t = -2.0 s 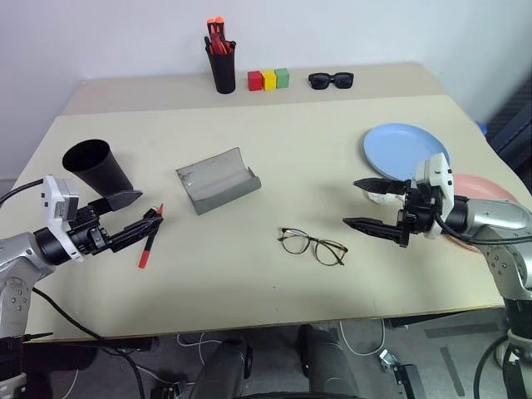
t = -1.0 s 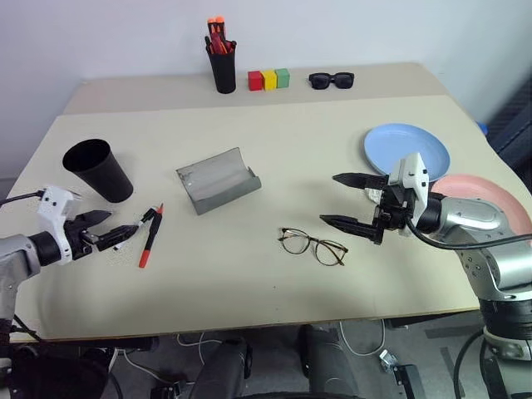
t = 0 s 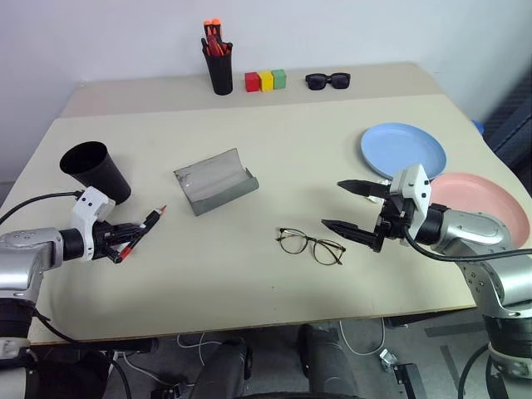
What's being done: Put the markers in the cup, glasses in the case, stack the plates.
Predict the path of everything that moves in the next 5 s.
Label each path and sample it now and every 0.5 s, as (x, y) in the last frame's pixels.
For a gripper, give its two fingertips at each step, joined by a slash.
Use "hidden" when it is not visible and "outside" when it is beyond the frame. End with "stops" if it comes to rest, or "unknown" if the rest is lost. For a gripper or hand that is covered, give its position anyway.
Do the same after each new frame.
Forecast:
red and black marker: (141, 234) (136, 236) (136, 236) (131, 234) (136, 233) (136, 233) (136, 233) (136, 234) (156, 195) (54, 68) (68, 121)
white marker with black cap: (136, 229) (130, 229) (133, 232) (124, 227) (126, 228) (120, 226) stops
left gripper: (141, 226)/(145, 229) (133, 229)/(138, 233) (125, 224)/(146, 234) (134, 224)/(139, 228) (129, 218)/(149, 229) (136, 222)/(141, 225) (133, 212)/(154, 224) (154, 219)/(159, 222) (165, 175)/(170, 178) (42, 37)/(47, 39) (58, 98)/(64, 99)
right gripper: (337, 183)/(321, 221) (334, 181)/(319, 219) (334, 181)/(319, 219) (333, 179)/(318, 217) (331, 180)/(316, 219) (330, 180)/(315, 219) (330, 181)/(315, 219) (330, 180)/(314, 218) (325, 190)/(314, 228) (327, 184)/(314, 221) (327, 183)/(315, 221)

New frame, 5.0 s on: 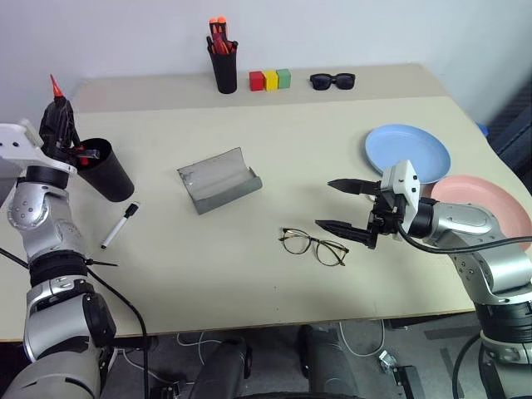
red and black marker: (68, 121) hidden (109, 171) (109, 171) (109, 171) (109, 171) (109, 171) (109, 171) (109, 171) hidden (109, 171)
white marker with black cap: (120, 226) (120, 226) (120, 226) (120, 226) (120, 226) (116, 155) (86, 96) (56, 119) hidden hidden hidden
left gripper: (58, 98)/(64, 99) (69, 102)/(114, 113) (125, 185)/(155, 200) (106, 214)/(140, 224) (125, 233)/(132, 235) (118, 167)/(125, 169) (88, 107)/(95, 108) (57, 126)/(64, 126) (52, 131)/(100, 131) (181, 146)/(207, 165) (227, 181)/(238, 190)

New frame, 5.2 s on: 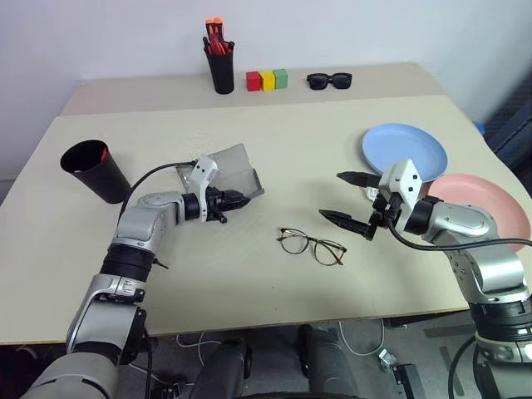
gray glasses case: (221, 180) (220, 191) (221, 203) (223, 214) (223, 214) (223, 214) (223, 214) (222, 215) (221, 217) stops
thin-framed eyeglasses: (313, 246) (313, 246) (313, 246) (313, 246) (314, 244) (316, 241) (279, 211) (222, 184) (225, 218) (217, 225) (215, 226)
left gripper: (245, 195)/(250, 199) (241, 196)/(243, 206) (237, 199)/(238, 217) (234, 201)/(233, 228) (218, 204)/(221, 231) (203, 212)/(207, 239) (193, 216)/(199, 243) (189, 221)/(196, 247) (189, 214)/(198, 239) (194, 173)/(204, 187) (206, 154)/(211, 157)
right gripper: (336, 175)/(318, 210) (331, 182)/(314, 218) (323, 192)/(309, 228) (316, 202)/(303, 238) (314, 217)/(305, 240) (316, 226)/(312, 235) (281, 202)/(278, 205) (224, 178)/(222, 181) (230, 206)/(224, 215) (253, 171)/(234, 199) (273, 141)/(248, 166)

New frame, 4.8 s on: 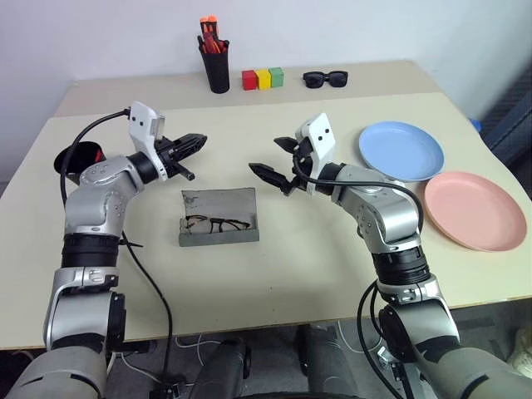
gray glasses case: (219, 218) (215, 219) (215, 233) (215, 242) stops
pink plate: (480, 214) (480, 214) (480, 214) (480, 214) (482, 212) (489, 210) (485, 183) (417, 136) (407, 150) stops
crumpled white tissue: (386, 191) (386, 191) (386, 191) (386, 191) (386, 191) (386, 191) (386, 191) (386, 191) (386, 191) (388, 179) (402, 119)
left gripper: (202, 136)/(207, 138) (211, 182)/(216, 185) (213, 202)/(218, 205) (215, 192)/(225, 202) (221, 157)/(237, 179) (226, 163)/(237, 187) (227, 167)/(237, 192) (223, 171)/(236, 196) (221, 170)/(235, 195) (225, 166)/(239, 191) (220, 167)/(235, 191)
right gripper: (274, 140)/(249, 165) (273, 143)/(247, 168) (276, 142)/(249, 167) (317, 141)/(288, 165) (393, 152)/(366, 170) (435, 179)/(422, 189) (452, 172)/(448, 176) (395, 138)/(385, 145) (402, 140)/(372, 159) (390, 170)/(367, 188) (400, 121)/(388, 130)

